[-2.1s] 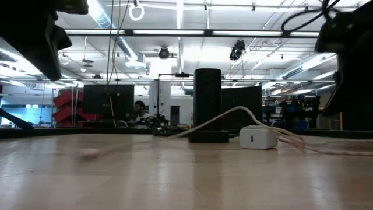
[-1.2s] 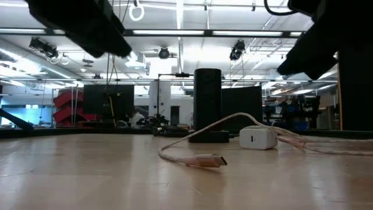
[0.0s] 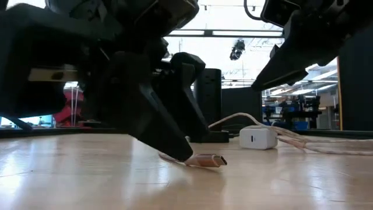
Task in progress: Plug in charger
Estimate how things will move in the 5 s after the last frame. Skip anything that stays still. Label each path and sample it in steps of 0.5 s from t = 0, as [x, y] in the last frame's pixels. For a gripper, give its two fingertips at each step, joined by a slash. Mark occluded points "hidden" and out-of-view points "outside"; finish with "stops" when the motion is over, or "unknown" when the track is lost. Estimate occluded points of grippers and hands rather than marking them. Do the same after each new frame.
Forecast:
pink braided USB-C cable: [262, 134] [263, 134] [263, 134] [262, 130] [261, 124] stops
robot's left gripper: [207, 141]/[189, 153] [214, 146]/[196, 157] [216, 166]/[211, 170] [199, 139]/[199, 139] [220, 100]/[220, 100] [221, 94]/[221, 94] [240, 80]/[240, 80] [233, 86]/[233, 86] [227, 71]/[227, 69] [218, 44]/[219, 41] [213, 56]/[216, 46]
robot's right gripper: [259, 83]/[255, 89] [257, 84]/[253, 89] [254, 84]/[250, 89] [258, 78]/[254, 84] [258, 73]/[252, 82] [241, 86]/[234, 94] [238, 90]/[234, 94] [238, 94]/[238, 94] stops

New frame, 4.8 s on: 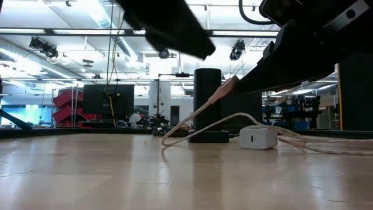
pink braided USB-C cable: [263, 125] [263, 125] [263, 125] [263, 126] [261, 125] [262, 124] [262, 124] [262, 125] [262, 125] [261, 124] [257, 118]
robot's left gripper: [210, 56]/[211, 50] [218, 78]/[223, 69] [218, 99]/[223, 96] [220, 125]/[220, 125] [204, 115]/[204, 115] [221, 93]/[221, 93] [225, 91]/[225, 91] [224, 91]/[224, 91] [223, 92]/[223, 91] [206, 63]/[206, 62] outside
robot's right gripper: [237, 92]/[237, 92] [238, 91]/[238, 91] [238, 90]/[238, 90] [237, 90]/[237, 90] [241, 66]/[236, 72] [237, 79]/[233, 84] [239, 74]/[236, 77] [238, 70]/[234, 75] [231, 74]/[231, 74] [228, 68]/[228, 68] [218, 40]/[218, 40]

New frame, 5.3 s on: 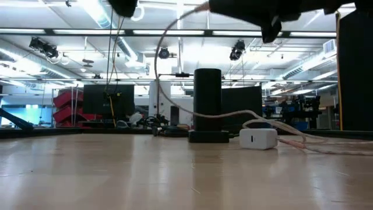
pink braided USB-C cable: [255, 114] [258, 111] [261, 108] stops
robot's left gripper: outside [210, 22]/outside outside outside outside outside outside outside outside outside outside
robot's right gripper: [210, 6]/[210, 6] outside outside outside outside outside outside outside outside [254, 2]/[248, 17] [239, 87]/[236, 91]

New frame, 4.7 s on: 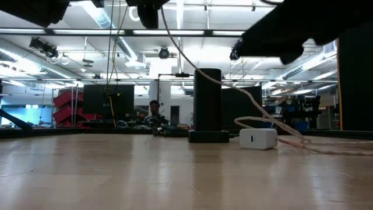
pink braided USB-C cable: [259, 108] [259, 109] [261, 107] [258, 110] [256, 111] [254, 112] [255, 113] stops
white wall charger: [258, 138] [258, 138] [268, 138] [268, 138] [268, 138] [258, 137] [257, 137] [257, 137] [257, 137] [261, 134] [269, 121]
robot's left gripper: outside outside outside outside outside [215, 3]/[215, 3] [215, 6]/[215, 6] [215, 5]/[215, 4] [216, 2]/[216, 2] stops
robot's right gripper: [244, 43]/[239, 54] [249, 121]/[249, 121] [270, 119]/[267, 117] [292, 105]/[274, 103] [306, 112]/[280, 108] [283, 137]/[259, 126] [271, 121]/[253, 114] [267, 107]/[259, 101] [262, 119]/[252, 115] [265, 141]/[255, 135] [270, 133]/[265, 130]

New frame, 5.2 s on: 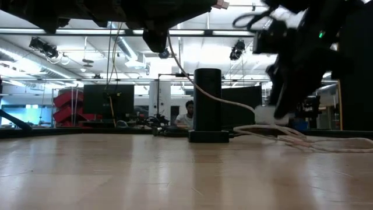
pink braided USB-C cable: [257, 114] [258, 113] [258, 115] [258, 115] [257, 118] [255, 118] [253, 117] [231, 119] [203, 122] [189, 123] [181, 124]
white wall charger: [272, 116] [269, 43] [256, 58] [257, 64] [256, 63] [185, 90] [97, 124] [79, 131] stops
robot's left gripper: [215, 1]/[215, 0] outside outside [222, 21]/[222, 21] [221, 27]/[221, 27] [218, 37]/[218, 37] [213, 32]/[213, 32] outside outside outside outside
robot's right gripper: [276, 114]/[271, 112] [274, 44]/[266, 49] [258, 56]/[254, 59] [261, 66]/[255, 67] [260, 65]/[254, 68] [251, 68]/[251, 69] [254, 49]/[253, 50] [248, 13]/[247, 17] outside outside outside

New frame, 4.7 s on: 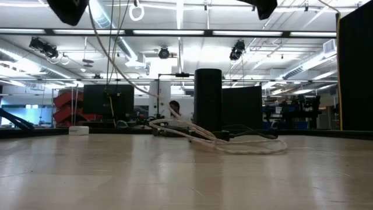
pink braided USB-C cable: [186, 122] [178, 124] [178, 125] [186, 134] [176, 139] [162, 141] stops
robot's left gripper: outside outside outside [79, 39]/[79, 39] [79, 105]/[79, 105] [61, 150]/[59, 148] [76, 83]/[48, 46] [116, 75]/[123, 67] [110, 79]/[122, 78] [91, 102]/[108, 103] [74, 119]/[91, 123]
robot's right gripper: outside outside outside [181, 26]/[182, 32] [147, 23]/[150, 29] [155, 35]/[156, 39] [176, 7]/[174, 13] outside [236, 1]/[230, 10] outside outside

